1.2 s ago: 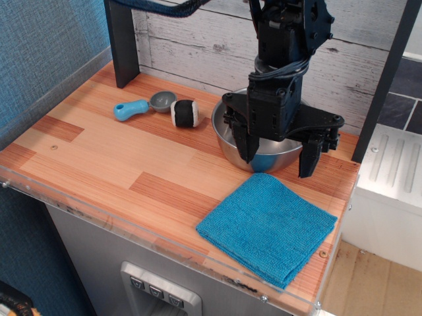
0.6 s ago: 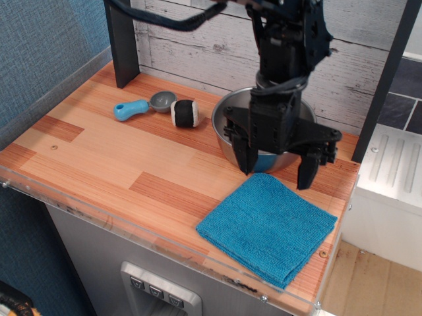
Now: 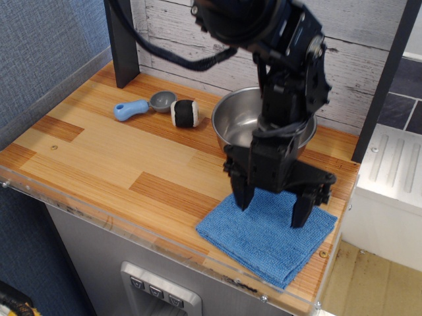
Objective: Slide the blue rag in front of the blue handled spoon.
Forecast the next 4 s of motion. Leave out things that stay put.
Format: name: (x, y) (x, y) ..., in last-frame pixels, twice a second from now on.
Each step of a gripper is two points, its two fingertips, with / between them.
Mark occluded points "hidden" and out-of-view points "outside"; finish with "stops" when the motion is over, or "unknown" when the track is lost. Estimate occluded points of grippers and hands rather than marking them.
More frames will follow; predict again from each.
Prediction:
blue folded rag: (268, 228) (260, 226) (228, 216) (195, 205) (164, 190) (137, 166) (118, 151) (113, 150) (113, 150)
black robot gripper: (243, 210)/(296, 227) (226, 229)/(276, 248) (195, 221)/(245, 234) (164, 213)/(213, 221) (134, 200)/(183, 203) (108, 177)/(155, 178) (92, 161)/(137, 160) (89, 154)/(136, 152) (88, 144)/(139, 142)

